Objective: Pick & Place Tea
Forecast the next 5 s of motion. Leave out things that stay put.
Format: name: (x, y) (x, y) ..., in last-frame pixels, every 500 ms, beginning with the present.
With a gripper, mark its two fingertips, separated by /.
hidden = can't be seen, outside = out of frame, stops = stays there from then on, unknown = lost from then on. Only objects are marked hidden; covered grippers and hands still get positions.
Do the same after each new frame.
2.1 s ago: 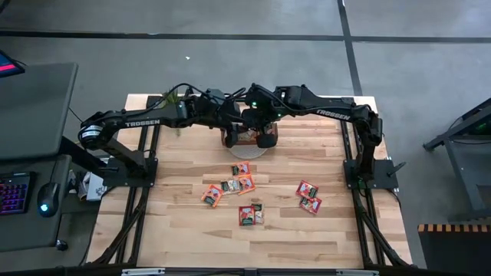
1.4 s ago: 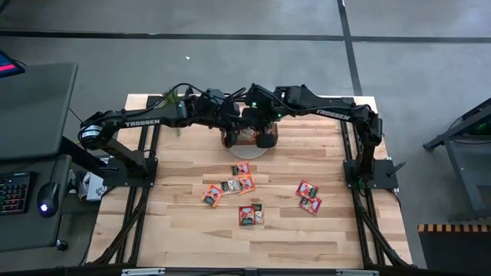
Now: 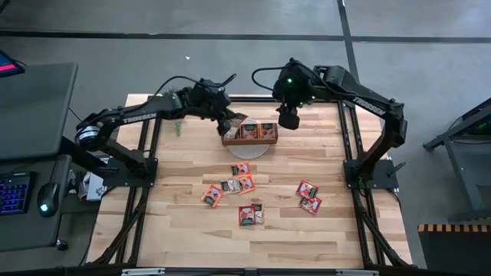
grey tea packet: (236, 121) (234, 121) (234, 126) (232, 128) stops
robot's left gripper: (236, 115)/(236, 115) (232, 117)/(232, 117) (233, 123)/(233, 123) (230, 124)/(230, 124) (232, 124)/(232, 124) (232, 125)/(232, 125) (232, 125)/(234, 127) (230, 116)/(234, 122) (220, 101)/(225, 107) (206, 104)/(212, 111) (209, 118)/(213, 126)
robot's right gripper: (277, 110)/(279, 100) (278, 108)/(281, 99) (277, 108)/(279, 99) (277, 108)/(279, 99) (276, 107)/(278, 97) (276, 108)/(278, 98) (275, 108)/(278, 98) (275, 109)/(277, 99) (272, 121)/(272, 112) (268, 139)/(266, 130) (271, 154)/(270, 145)

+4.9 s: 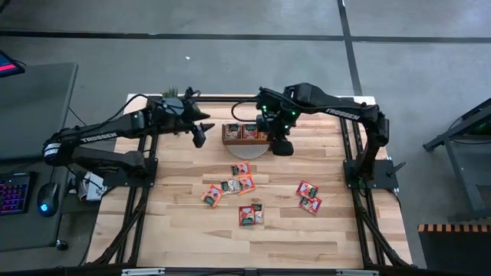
robot's left gripper: (210, 116)/(214, 124) (212, 129)/(215, 137) (219, 137)/(221, 146) (224, 136)/(226, 144) (224, 135)/(226, 144) (224, 135)/(226, 144) (224, 137)/(226, 146) (225, 138)/(226, 147) (225, 141)/(226, 150) stops
robot's right gripper: (269, 151)/(268, 143) (279, 171)/(280, 164) (291, 182)/(295, 176) (309, 184)/(316, 181) (314, 190)/(322, 190) (314, 194)/(322, 195) (313, 196)/(322, 197) (310, 192)/(318, 191) (310, 186)/(317, 185) (299, 190)/(302, 191) (310, 194)/(317, 194)

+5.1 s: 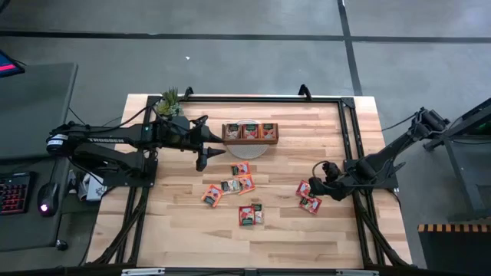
red tea packet: (307, 190) (306, 190) (305, 191) (303, 191) (300, 193) (300, 193) (298, 193) (295, 163) (288, 155) (273, 141) (255, 130)
robot's right gripper: (311, 194)/(318, 194) (313, 198)/(321, 197) (309, 196)/(317, 196) (303, 190)/(311, 191) (302, 190)/(307, 191) (306, 191)/(306, 191) (302, 188)/(302, 188) (301, 171)/(301, 171) (292, 151)/(292, 151) (271, 136)/(271, 136) (256, 126)/(256, 126)

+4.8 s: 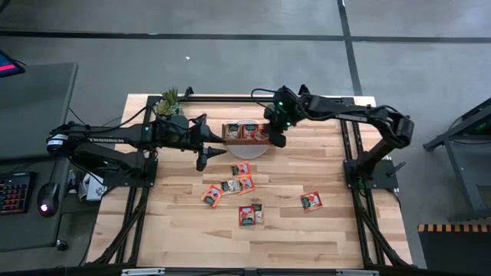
red tea packet: (262, 133) (251, 127) (251, 125) (250, 131) stops
robot's right gripper: (263, 131)/(263, 131) (253, 115)/(253, 115) (252, 119)/(252, 119) (250, 128)/(250, 128) (248, 127)/(248, 127) (250, 128)/(250, 123) (257, 122)/(257, 114) (285, 140)/(284, 133) (307, 173)/(305, 166) (305, 190)/(303, 184) (306, 197)/(302, 189)

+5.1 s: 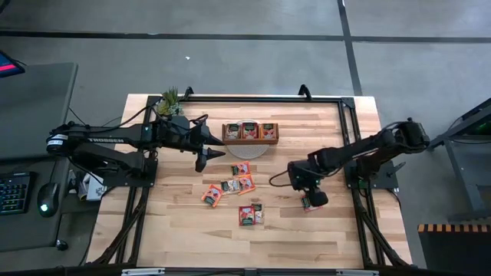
red tea packet: (311, 202) (311, 202) (311, 202) (311, 202) (311, 202) hidden (311, 202) (298, 191) (283, 176) (268, 162) (258, 147)
robot's right gripper: (305, 198)/(302, 190) (304, 200)/(301, 192) (304, 199)/(301, 191) (303, 199)/(301, 190) (303, 198)/(301, 190) (304, 202)/(303, 194) (303, 204)/(303, 196) (302, 202)/(302, 202) (290, 190)/(290, 190) (264, 155)/(264, 155) (247, 129)/(247, 129)

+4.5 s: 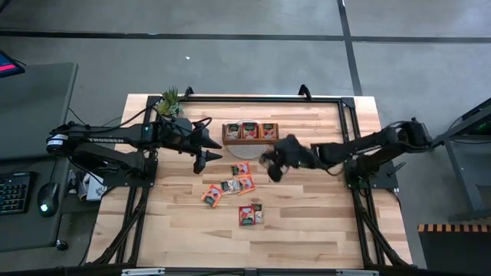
red tea packet: (268, 162) (258, 147) (247, 132) (246, 121) (247, 120) (246, 122) stops
robot's left gripper: (222, 149)/(222, 157) (222, 148)/(222, 157) (222, 137)/(225, 145) (232, 126)/(236, 134) (236, 117)/(241, 124) (240, 118)/(245, 125) (241, 117)/(246, 123) (242, 121)/(242, 121) (242, 122)/(242, 122) (242, 127)/(242, 127) (243, 122)/(243, 122)
robot's right gripper: (264, 155)/(264, 155) (247, 129)/(247, 129) (241, 120)/(241, 120) (246, 109)/(246, 109) (246, 109)/(246, 109) (245, 111)/(245, 111) (244, 112)/(244, 112) (244, 112)/(244, 112) (242, 114)/(244, 111) (260, 102)/(266, 93) (281, 104)/(287, 95)

